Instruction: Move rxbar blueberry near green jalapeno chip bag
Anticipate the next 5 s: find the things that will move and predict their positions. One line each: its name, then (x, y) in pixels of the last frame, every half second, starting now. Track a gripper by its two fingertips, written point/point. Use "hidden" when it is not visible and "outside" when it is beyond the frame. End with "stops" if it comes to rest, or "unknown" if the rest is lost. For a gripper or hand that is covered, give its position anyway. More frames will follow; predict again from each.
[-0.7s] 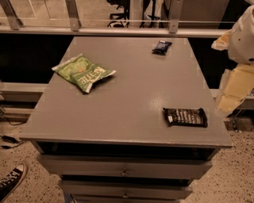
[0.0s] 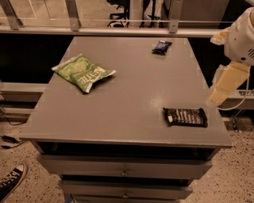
robot gripper with yellow fingers: (210, 103)/(212, 40) (194, 91)/(202, 36) (178, 78)/(192, 32) (164, 69)/(184, 30) (158, 65)/(180, 30) (151, 61)/(175, 31) (149, 59)/(173, 34) (150, 57)/(173, 38) (153, 53)/(169, 41) (159, 48)/(165, 43) (161, 46)/(163, 43)

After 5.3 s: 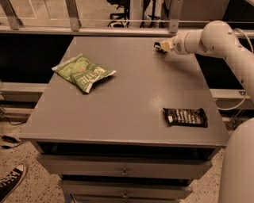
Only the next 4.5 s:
blue rxbar snack bar: (163, 46) (159, 46) (147, 51) (136, 59) (131, 66) (127, 73) (122, 76) (121, 78) (126, 75) (134, 71)
robot gripper with yellow fingers: (160, 45)/(163, 42) (153, 43)/(155, 41) (142, 48)/(144, 45) (132, 56)/(134, 53) (127, 64)/(129, 61) (122, 70)/(124, 67) (116, 74)/(119, 71) (113, 77)/(117, 70) (114, 81)/(123, 64) (126, 72)/(141, 52)

